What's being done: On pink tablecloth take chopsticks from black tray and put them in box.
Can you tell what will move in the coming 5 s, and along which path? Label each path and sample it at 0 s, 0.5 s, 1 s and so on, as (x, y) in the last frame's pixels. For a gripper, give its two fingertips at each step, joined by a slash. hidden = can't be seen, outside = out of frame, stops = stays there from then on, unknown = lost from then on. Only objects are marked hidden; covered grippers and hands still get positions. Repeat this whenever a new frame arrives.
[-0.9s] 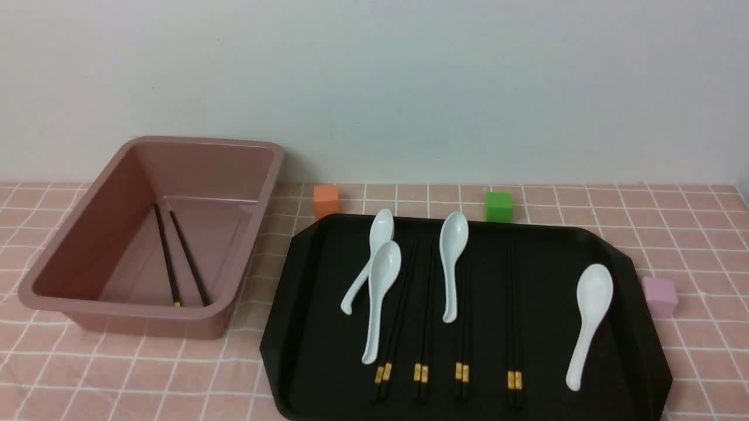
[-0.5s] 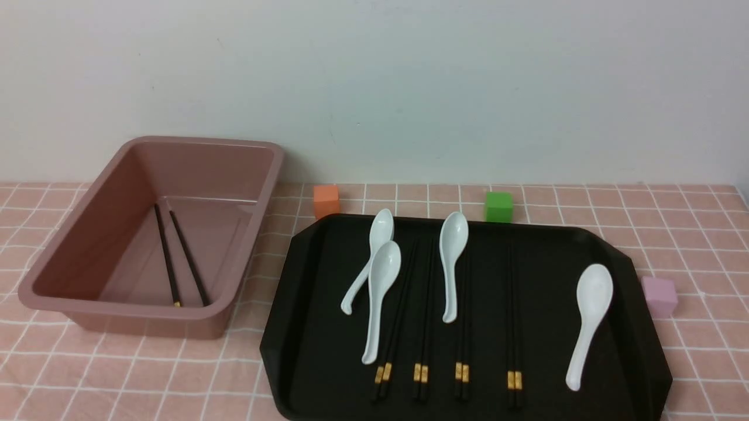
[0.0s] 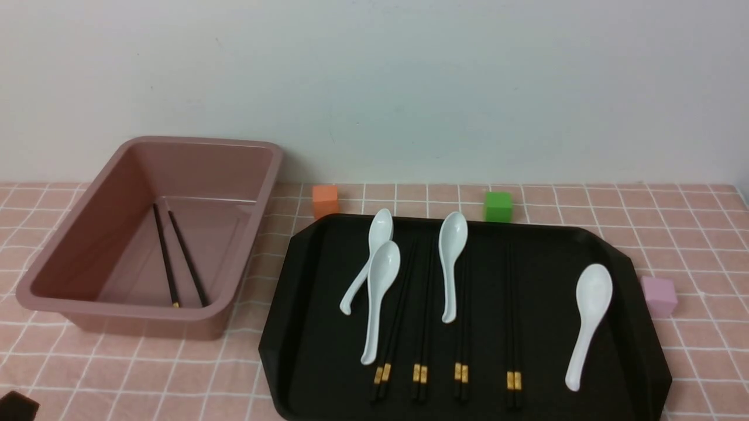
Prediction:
black chopstick pair with gold bands: (397, 322) (397, 322) (397, 322) (397, 322) (397, 322) (398, 322) (399, 322) (396, 319) (353, 252) (198, 220) (195, 234)
robot's left gripper: (28, 413)/(30, 409) (97, 396)/(104, 394) (257, 358)/(257, 358) (390, 358)/(391, 359) (389, 338)/(416, 350) (390, 336)/(416, 348) (385, 338)/(408, 350) (384, 345)/(394, 349) (381, 257)/(394, 261) (168, 242)/(182, 243) (156, 240)/(168, 242)

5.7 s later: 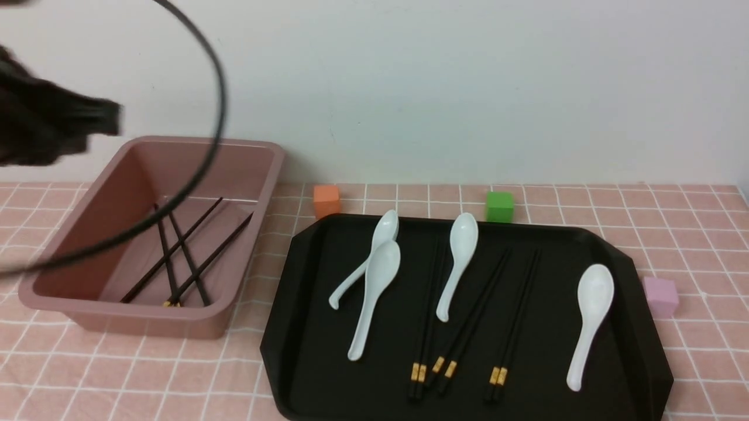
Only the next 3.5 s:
robot's left gripper: (78, 139)/(78, 139) outside outside outside stops

